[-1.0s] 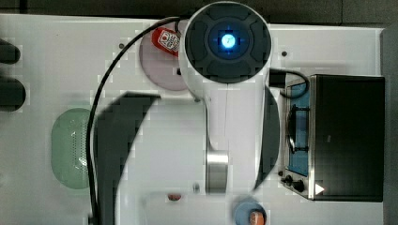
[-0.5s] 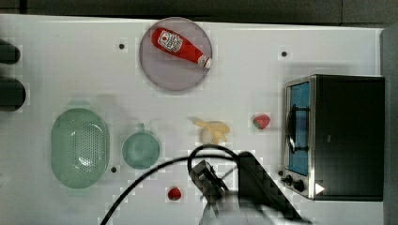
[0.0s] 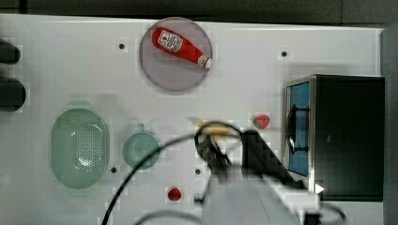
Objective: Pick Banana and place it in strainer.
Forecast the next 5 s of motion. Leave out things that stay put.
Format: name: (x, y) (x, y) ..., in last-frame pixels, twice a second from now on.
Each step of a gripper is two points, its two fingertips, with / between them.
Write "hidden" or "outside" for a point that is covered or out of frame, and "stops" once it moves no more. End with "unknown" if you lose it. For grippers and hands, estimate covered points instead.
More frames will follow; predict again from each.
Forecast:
yellow peeled banana: (212, 130) (212, 130) hidden hidden (212, 130) hidden hidden hidden hidden (45, 148) (42, 157)
gripper: (241, 187)/(214, 149) (219, 166)/(200, 141) (219, 152)/(202, 130) (220, 153)/(205, 133) (210, 149)/(200, 137) (210, 141)/(204, 133) (218, 143)/(212, 134) (228, 124)/(220, 113) (176, 129)/(164, 115) (45, 158)/(39, 146) (25, 173)/(22, 161)

